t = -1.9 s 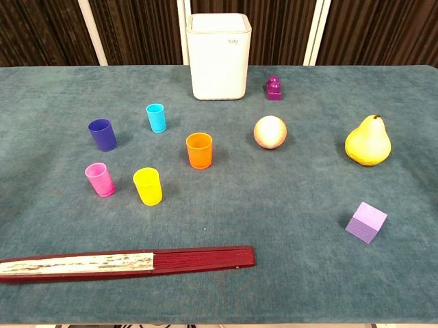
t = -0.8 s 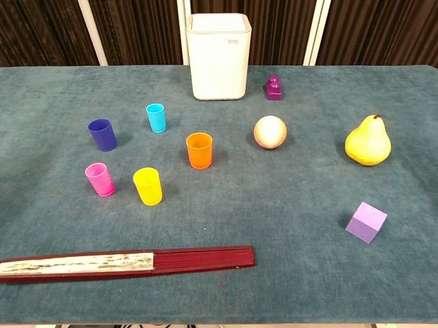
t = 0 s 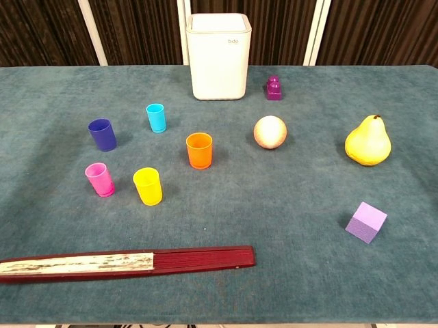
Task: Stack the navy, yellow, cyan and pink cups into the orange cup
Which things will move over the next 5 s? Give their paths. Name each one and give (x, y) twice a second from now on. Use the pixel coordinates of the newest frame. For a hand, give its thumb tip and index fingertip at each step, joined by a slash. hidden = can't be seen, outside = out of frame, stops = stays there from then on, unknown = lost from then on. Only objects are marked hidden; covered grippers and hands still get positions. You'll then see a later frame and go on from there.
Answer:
navy cup: (103, 135) (103, 135) (103, 135) (103, 135) (103, 135) (107, 131) (120, 111) (138, 92) (169, 96) (185, 113) (192, 120)
five-fingered robot hand: outside (40, 129)/(66, 95) (68, 136)/(88, 109) (84, 135)/(99, 115) (92, 136)/(106, 118) (100, 133)/(112, 117) (113, 112)/(127, 95) (130, 93)/(145, 74) (161, 97)/(175, 77) (178, 114)/(191, 96) (185, 122)/(199, 103)

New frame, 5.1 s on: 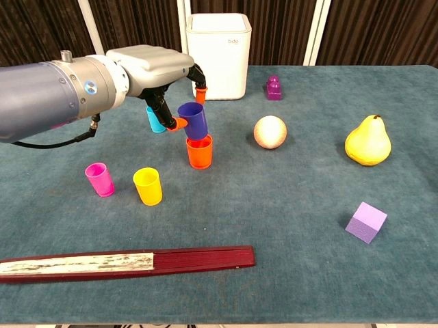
navy cup: (194, 121) (195, 126) (198, 130) (199, 146) stops
five-fingered robot hand: (186, 123)/(200, 104) (188, 129)/(202, 111) (191, 132)/(206, 115) (195, 128)/(221, 90) (171, 129)/(203, 87) (117, 144)/(151, 114) (101, 167)/(137, 141) (122, 183)/(156, 156) (135, 189)/(165, 165) (136, 189)/(160, 171) (139, 183)/(158, 170)

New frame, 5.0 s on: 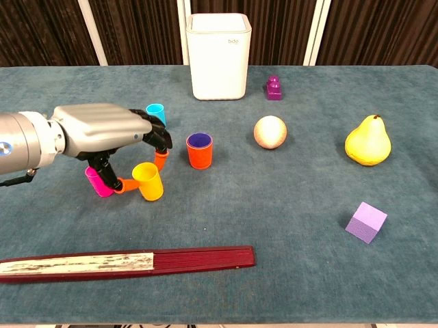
yellow cup: (149, 181) (180, 125) (198, 113) (198, 128) (194, 137) (200, 148) stops
five-fingered robot hand: (139, 183)/(158, 170) (170, 128)/(187, 111) (193, 115)/(206, 100) (191, 131)/(206, 115) (190, 140)/(201, 126) (183, 143)/(214, 92) (157, 108)/(180, 64) (142, 108)/(158, 78) (137, 113)/(150, 89) (140, 121)/(151, 100) (146, 124)/(157, 105)

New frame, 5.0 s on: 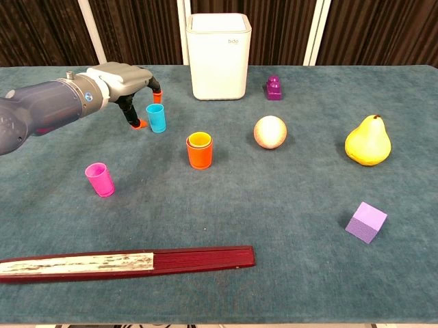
cyan cup: (156, 118) (156, 118) (153, 111) (184, 97) (191, 109) (194, 121) (195, 130) (199, 144) stops
five-fingered robot hand: (146, 124)/(157, 105) (155, 123)/(163, 111) (152, 115)/(159, 103) (183, 102)/(192, 88) (188, 114)/(200, 101) (191, 126)/(205, 113) (191, 134)/(208, 119) (192, 134)/(217, 107) (139, 119)/(165, 93) (68, 152)/(102, 126) (73, 187)/(105, 164)

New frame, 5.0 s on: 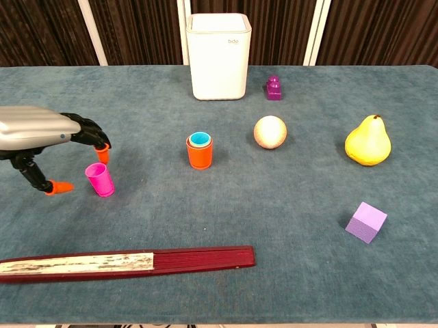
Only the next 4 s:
pink cup: (100, 180) (100, 180) (103, 173) (137, 141) (184, 110) (194, 123) (197, 136) (200, 146) (200, 146)
five-fingered robot hand: (73, 187)/(105, 164) (89, 187)/(109, 171) (95, 175)/(111, 164) (127, 142)/(144, 130) (177, 112)/(190, 99) (189, 124)/(201, 113) (187, 135)/(208, 113) (181, 141)/(220, 96) outside

